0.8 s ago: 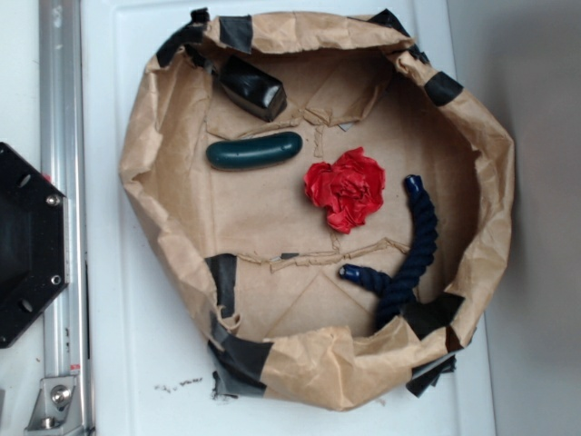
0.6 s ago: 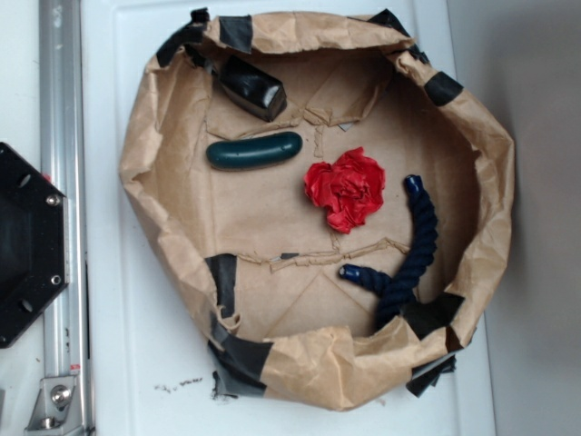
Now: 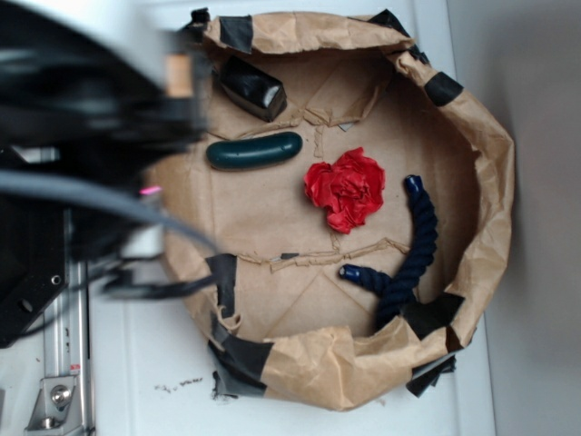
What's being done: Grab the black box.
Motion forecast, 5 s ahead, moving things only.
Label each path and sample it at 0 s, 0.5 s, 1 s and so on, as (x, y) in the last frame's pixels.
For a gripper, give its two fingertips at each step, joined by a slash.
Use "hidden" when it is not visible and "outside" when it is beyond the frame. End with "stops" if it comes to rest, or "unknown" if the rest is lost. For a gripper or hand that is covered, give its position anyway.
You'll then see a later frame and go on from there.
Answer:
dark green toy cucumber: (254, 151) hidden hidden (254, 151) (254, 151) (254, 151) (254, 151) (256, 155) (259, 161) stops
robot's right gripper: (160, 106)/(164, 230) (281, 89)/(253, 183) (297, 103)/(257, 180) (269, 102)/(225, 174) (247, 70)/(208, 145) (265, 61)/(227, 133) (268, 64)/(230, 134) (282, 65)/(247, 128) (272, 70)/(249, 113) (279, 63)/(257, 113) (324, 80)/(317, 152)

